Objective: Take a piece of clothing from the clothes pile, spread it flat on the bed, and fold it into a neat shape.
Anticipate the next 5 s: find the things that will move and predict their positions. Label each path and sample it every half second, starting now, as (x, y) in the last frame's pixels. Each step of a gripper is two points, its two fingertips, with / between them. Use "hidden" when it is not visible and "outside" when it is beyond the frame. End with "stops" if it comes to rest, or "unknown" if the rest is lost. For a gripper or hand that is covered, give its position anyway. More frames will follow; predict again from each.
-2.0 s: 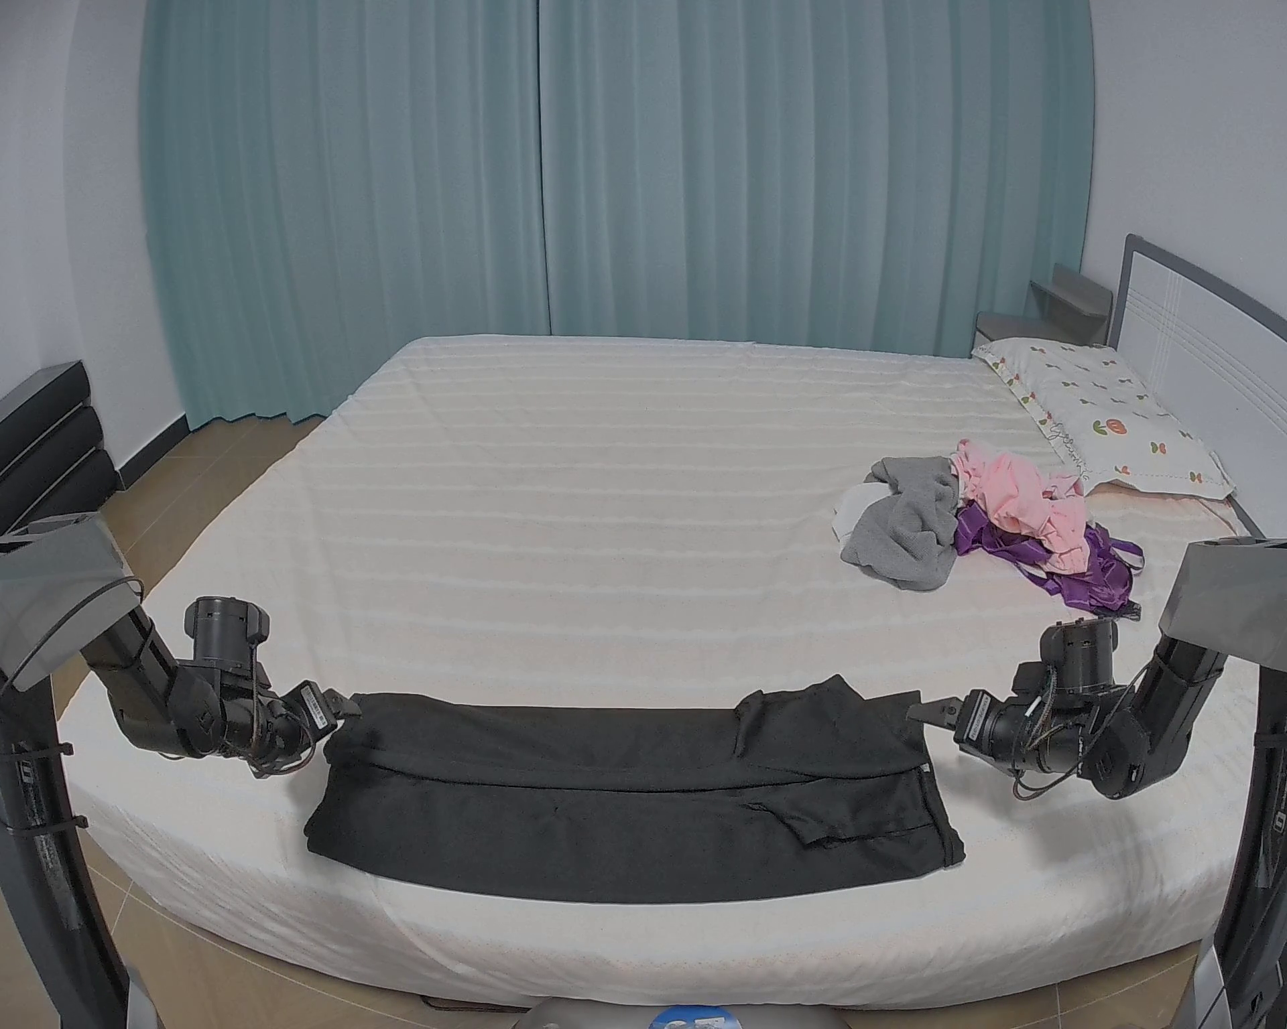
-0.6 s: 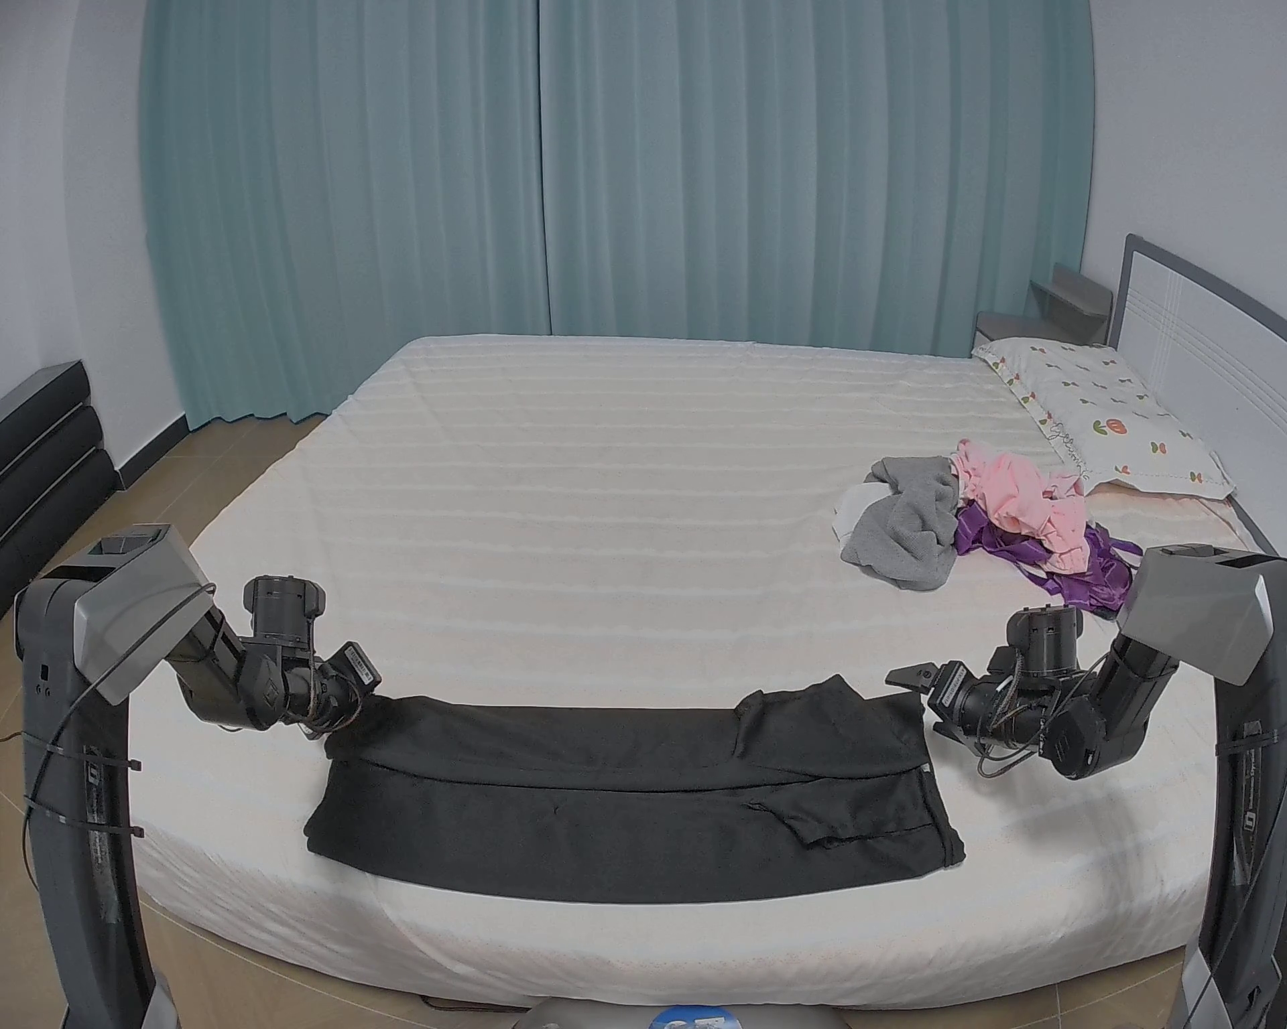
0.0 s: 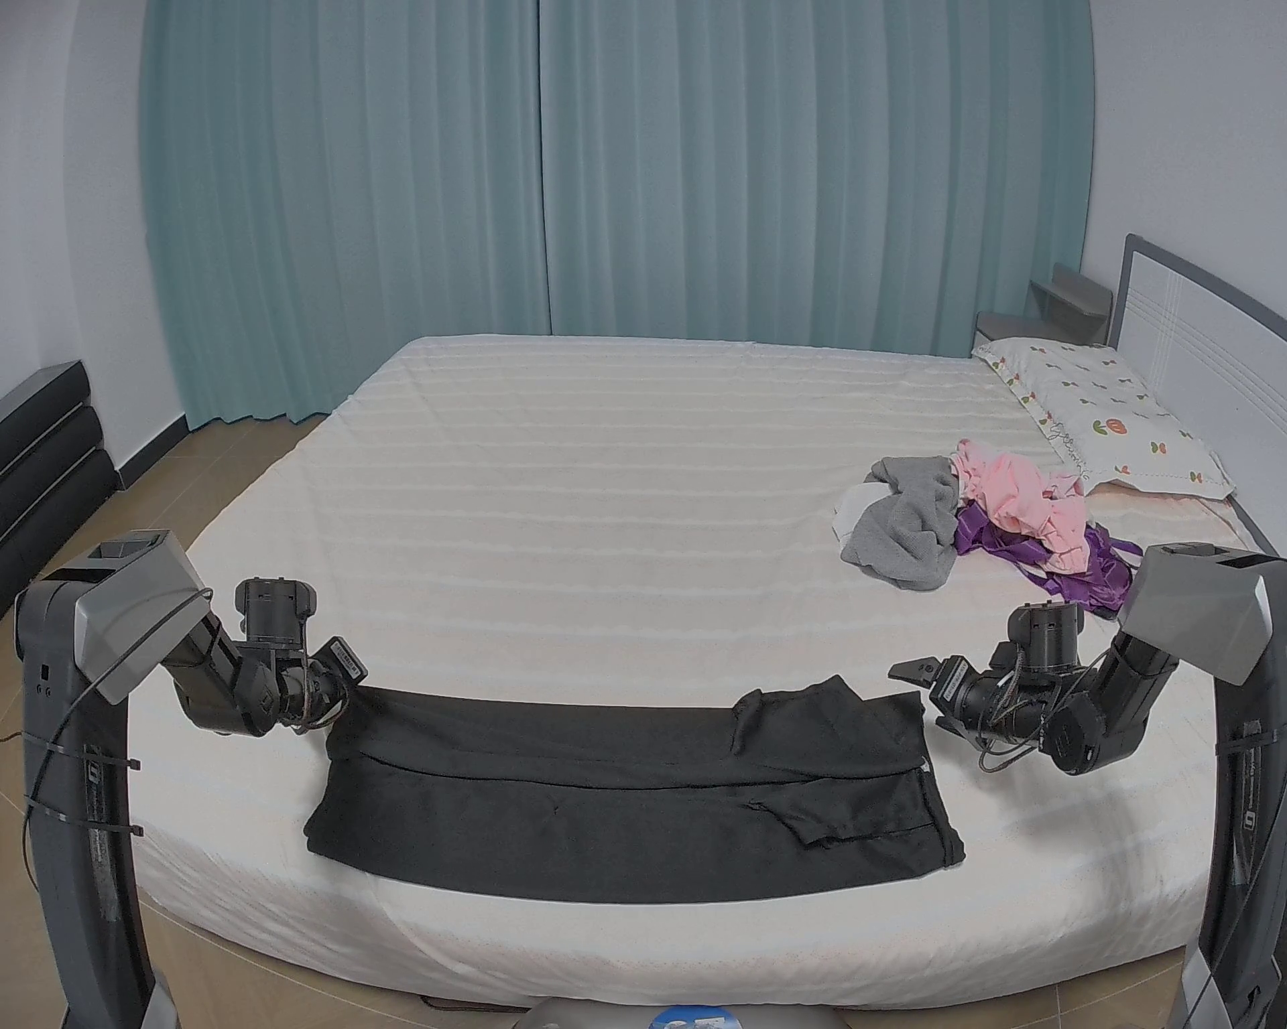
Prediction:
robot's left gripper: (344, 681)/(347, 678) (345, 686)/(348, 683) (345, 687)/(347, 684) (339, 696)/(353, 684) (316, 711)/(362, 655) (314, 707)/(355, 646) (314, 707)/(355, 646) (314, 709)/(355, 648) (312, 710)/(354, 649) (307, 718)/(353, 659) (311, 752)/(369, 700)
robot's right gripper: (895, 673)/(940, 720) (893, 674)/(931, 710) (918, 687)/(921, 689) (915, 684)/(928, 697) (887, 641)/(931, 691) (851, 681)/(907, 717) (838, 697)/(891, 724) (869, 721)/(872, 722) (887, 730)/(889, 731) (905, 741)/(908, 743) (907, 755)/(910, 757)

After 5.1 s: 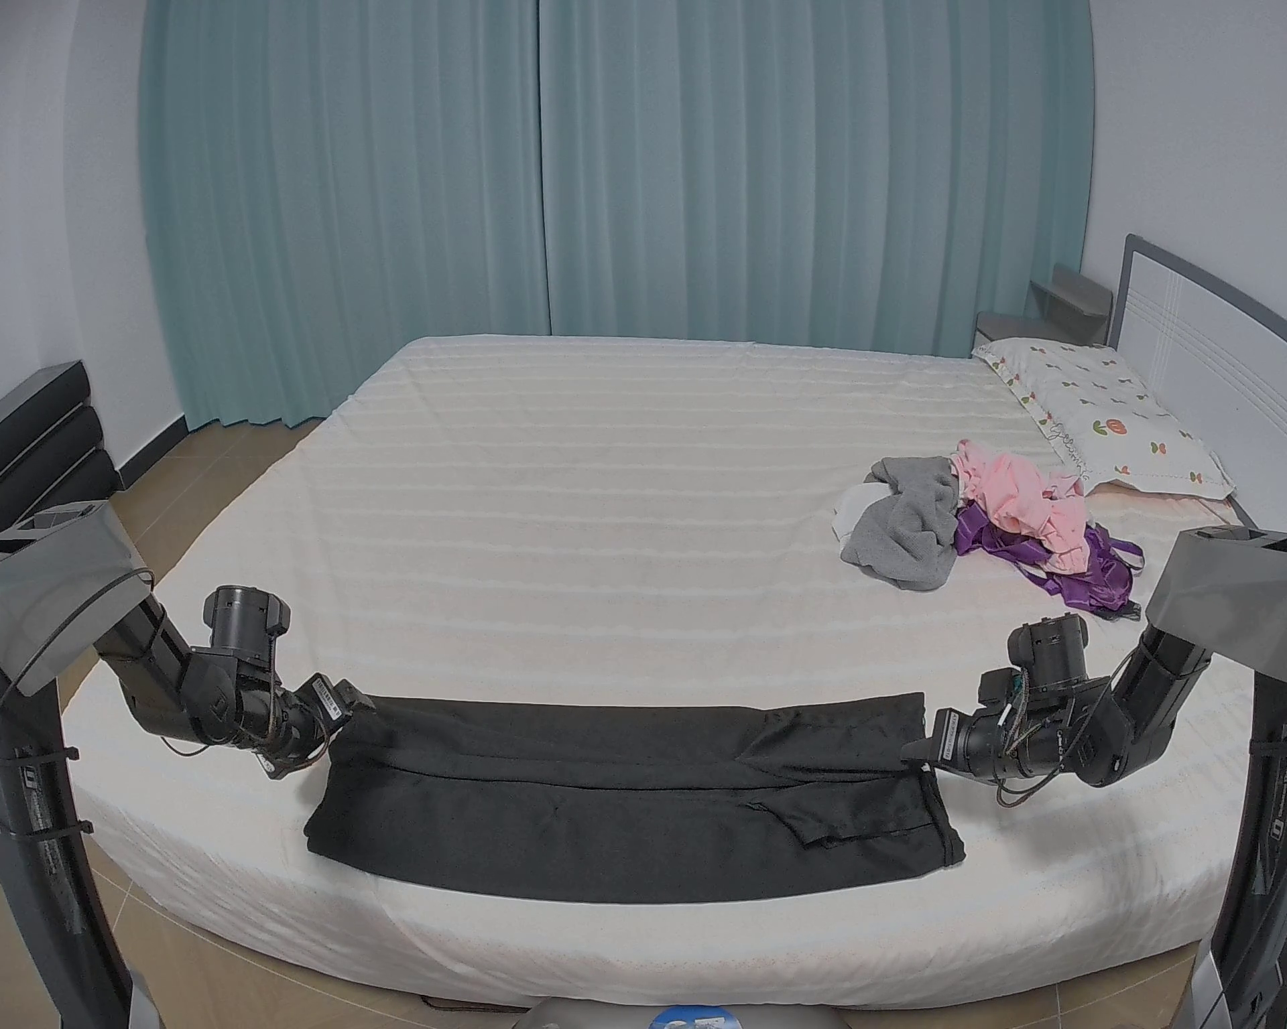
black trousers: (636, 796) (636, 796) (636, 796) (636, 796) (636, 796) (636, 796) (636, 796) (636, 796) (636, 796) (633, 787) (628, 766)
robot's left gripper: (308, 757)/(368, 707) (311, 763)/(371, 712) (341, 740)/(344, 738) (333, 722)/(337, 719) (332, 717)/(336, 715) (329, 703)/(333, 700) (326, 697)/(329, 694) (324, 705)/(328, 702) (324, 706)/(328, 703) (325, 698)/(329, 695) (326, 601)/(329, 597)
robot's right gripper: (904, 753)/(912, 756) (879, 721)/(942, 759) (878, 719)/(940, 772) (857, 722)/(922, 778) (883, 748)/(887, 751) (889, 734)/(892, 736) (910, 748)/(914, 751) (867, 754)/(921, 795) (847, 732)/(909, 787) (885, 749)/(889, 752) (898, 633)/(901, 637)

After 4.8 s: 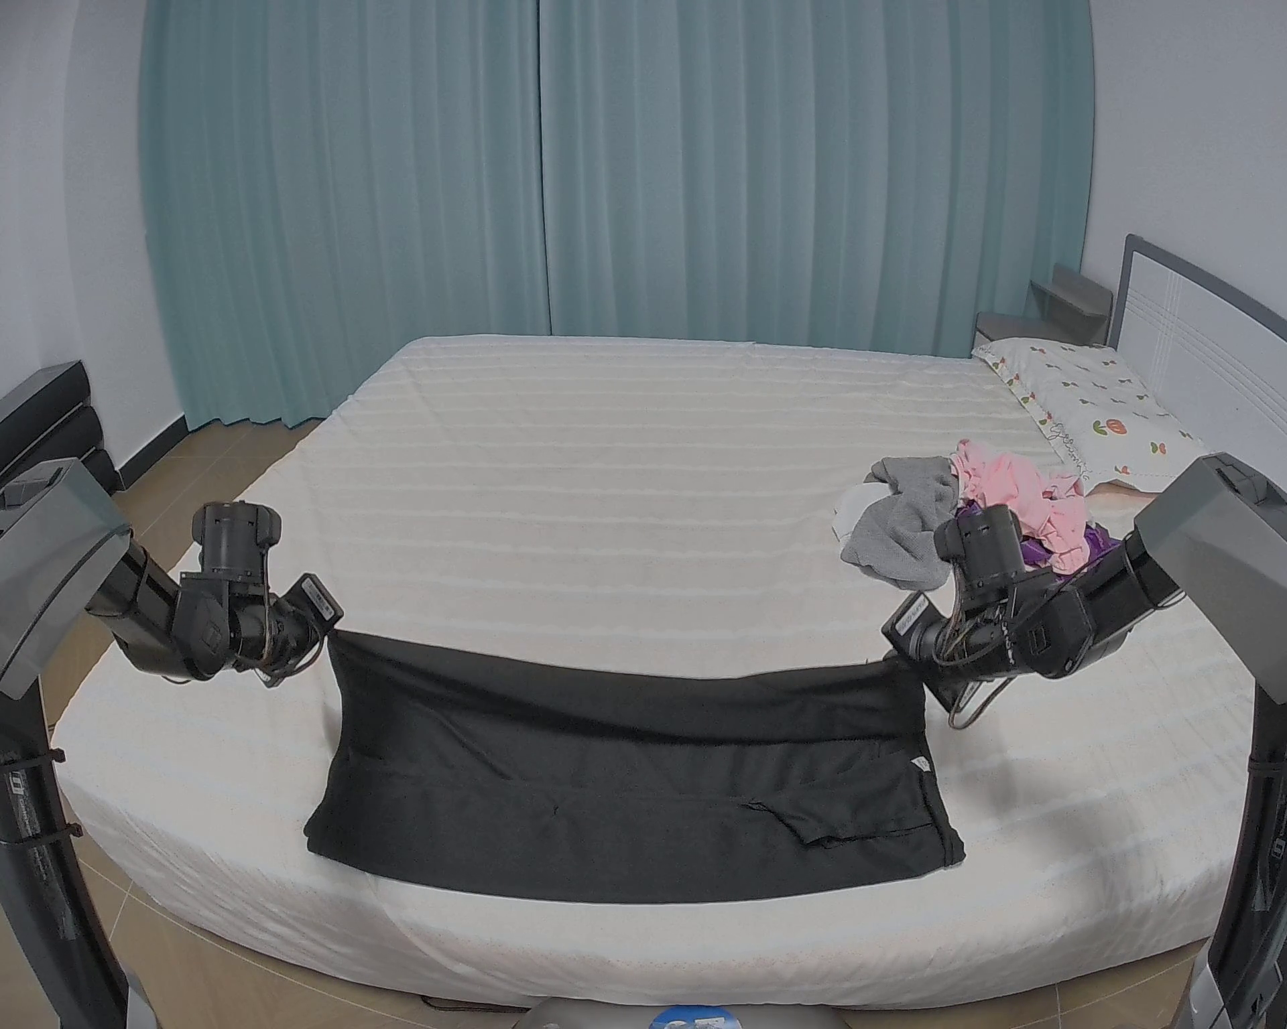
black trousers: (629, 774) (629, 754) (633, 742) (634, 764) (635, 777) (637, 790) stops
robot's left gripper: (325, 629)/(328, 626) (325, 616)/(328, 612) (327, 602)/(330, 599) (327, 652)/(331, 649) (324, 713)/(328, 711) (325, 732)/(328, 729) (327, 750)/(331, 747) (301, 723)/(362, 675) (362, 695)/(390, 672) (344, 693)/(348, 690) (344, 693)/(347, 690)
robot's right gripper: (892, 661)/(895, 665) (905, 611)/(908, 615) (892, 565)/(895, 569) (905, 639)/(908, 642) (913, 709)/(917, 712) (914, 736)/(918, 738) (909, 760)/(916, 764) (880, 693)/(941, 738) (880, 669)/(932, 719) stops

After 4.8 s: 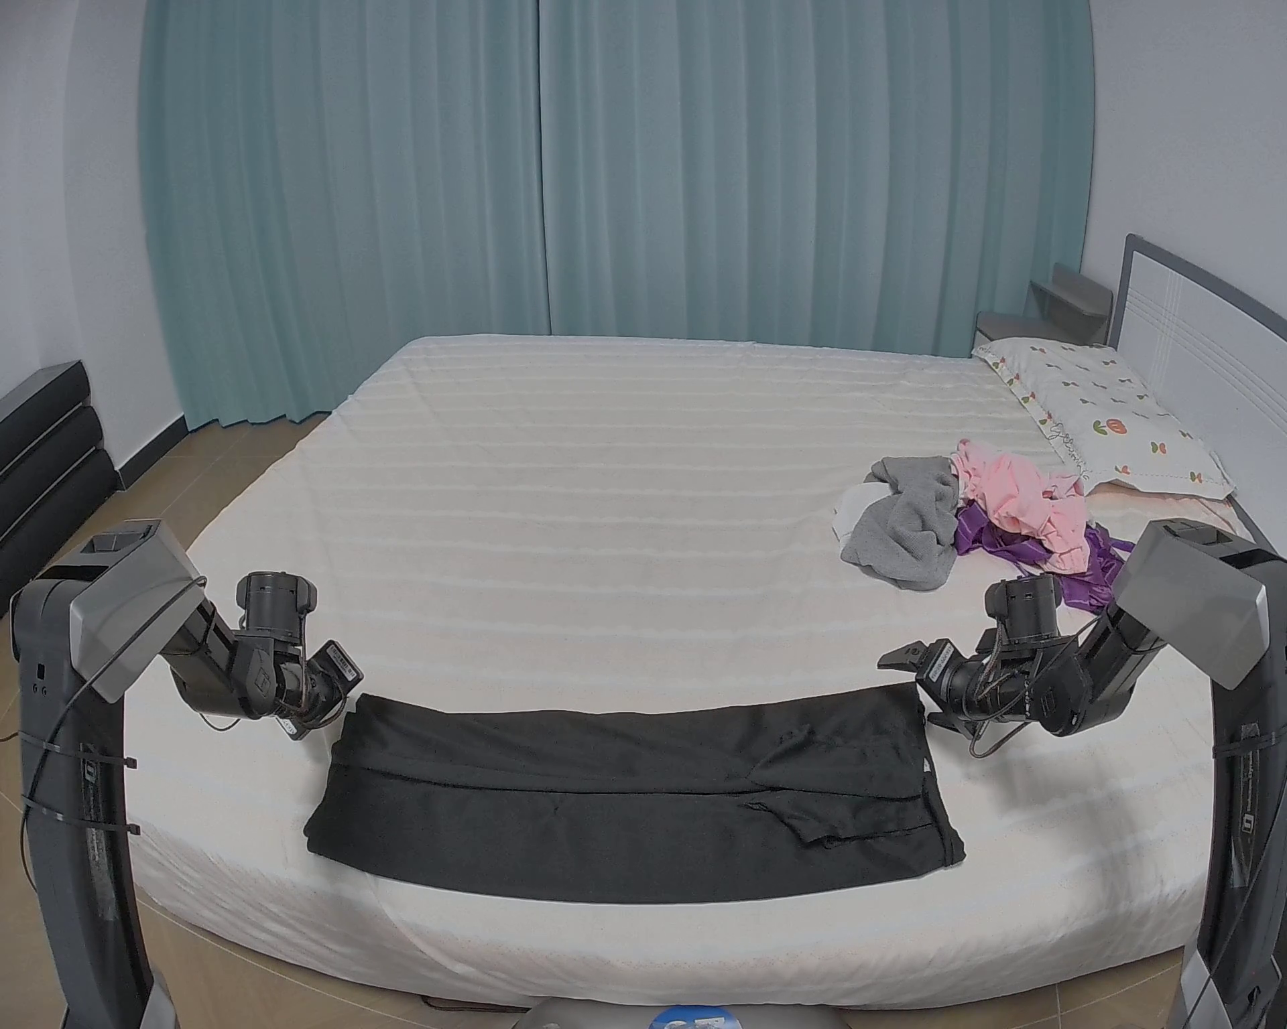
black trousers: (637, 798) (637, 798) (637, 798) (636, 795) (636, 792) (636, 792) (636, 793) (636, 794) (636, 788) (636, 767) (636, 766)
robot's left gripper: (341, 693)/(344, 690) (340, 702)/(384, 656) (349, 711)/(405, 670) (360, 692)/(363, 689) (345, 684)/(348, 681) (347, 685)/(349, 682) (347, 685)/(350, 682) (327, 708)/(371, 665) (323, 721)/(374, 671) (335, 697)/(391, 656) (344, 715)/(401, 677)
robot's right gripper: (883, 665)/(930, 717) (885, 666)/(932, 718) (885, 666)/(932, 718) (885, 663)/(932, 717) (883, 651)/(928, 706) (899, 685)/(903, 688) (918, 683)/(920, 686) (898, 655)/(939, 711) (906, 641)/(942, 704) stops

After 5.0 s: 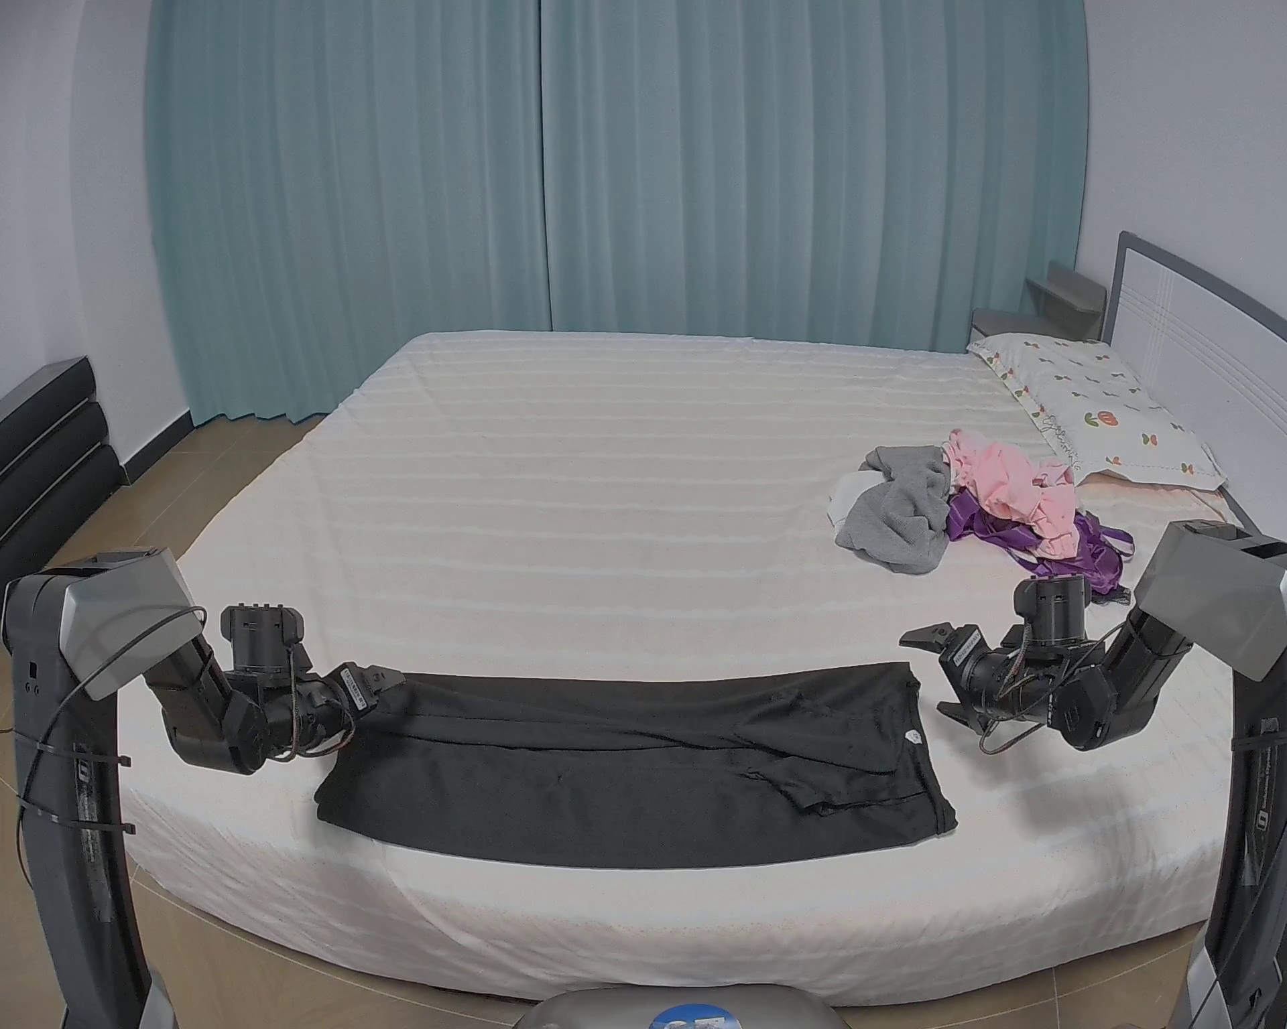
black trousers: (636, 766) (636, 766) (637, 766) (637, 766) (637, 754) (636, 738) (615, 737) (580, 738) (544, 739) (514, 743) (497, 750)
robot's left gripper: (344, 715)/(401, 677) (351, 736)/(414, 708) (377, 721)/(382, 719) (374, 717)/(379, 715) (374, 709)/(379, 706) (376, 700)/(381, 698) (377, 684)/(382, 681) (404, 659)/(409, 656) (487, 659)/(493, 656) (564, 662)/(571, 660) (534, 698)/(620, 669)

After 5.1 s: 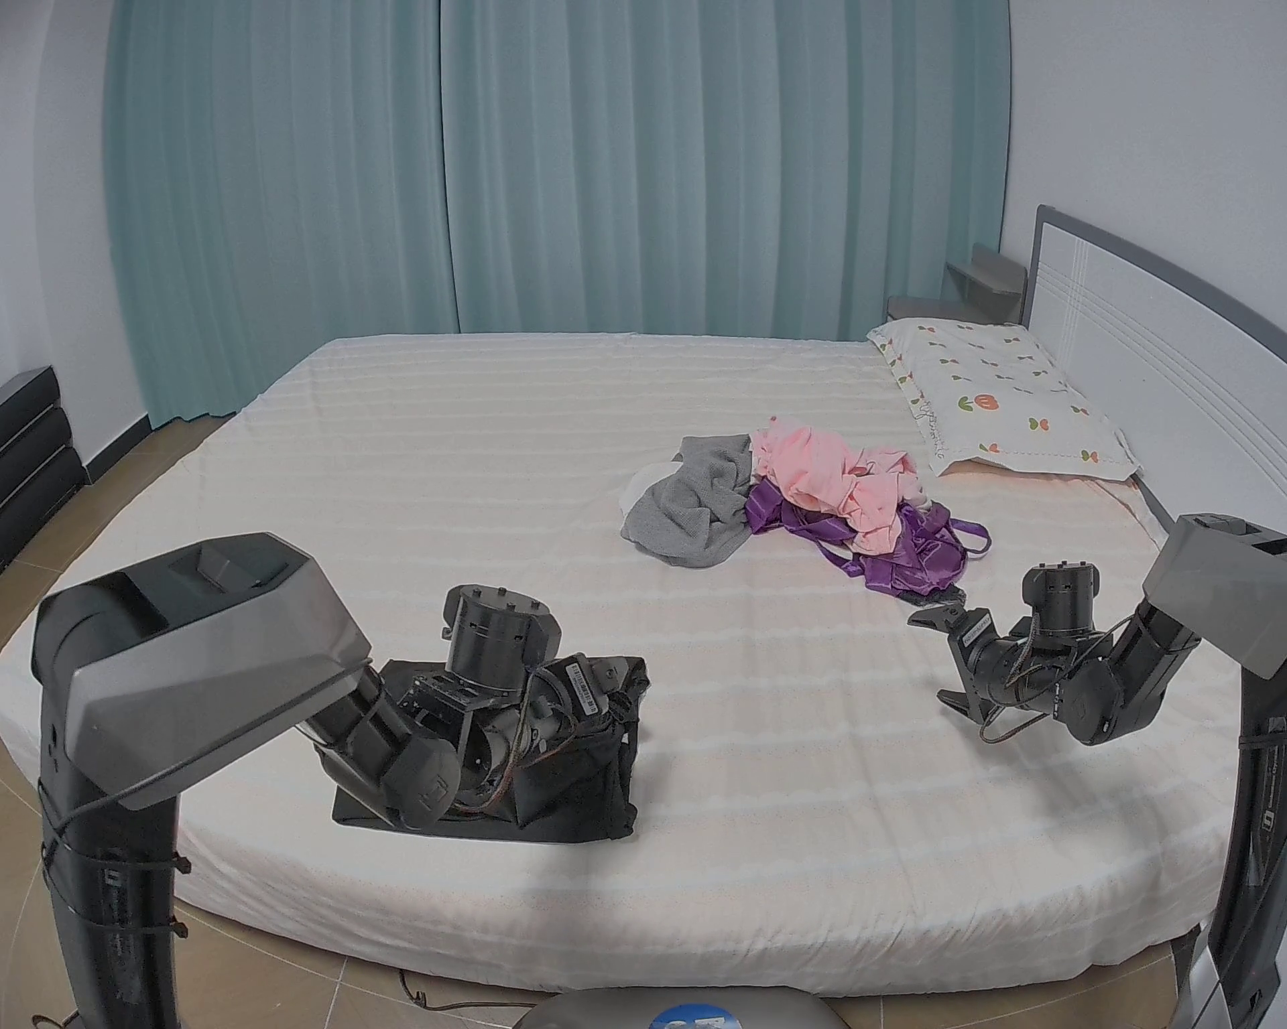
black trousers: (497, 750) (497, 750) (522, 751) (593, 753) (669, 757) (714, 761) stops
robot's left gripper: (528, 696)/(614, 661) (462, 710)/(525, 649) (423, 720)/(466, 647) (413, 727)/(453, 654) stops
robot's right gripper: (913, 623)/(941, 694) (912, 625)/(940, 696) (912, 626)/(940, 697) (869, 638)/(911, 705) (795, 707)/(872, 738) (762, 763)/(853, 770) (797, 793)/(891, 786) (874, 822)/(967, 813) (831, 776)/(919, 788) (868, 798)/(873, 799) (863, 797)/(901, 804)

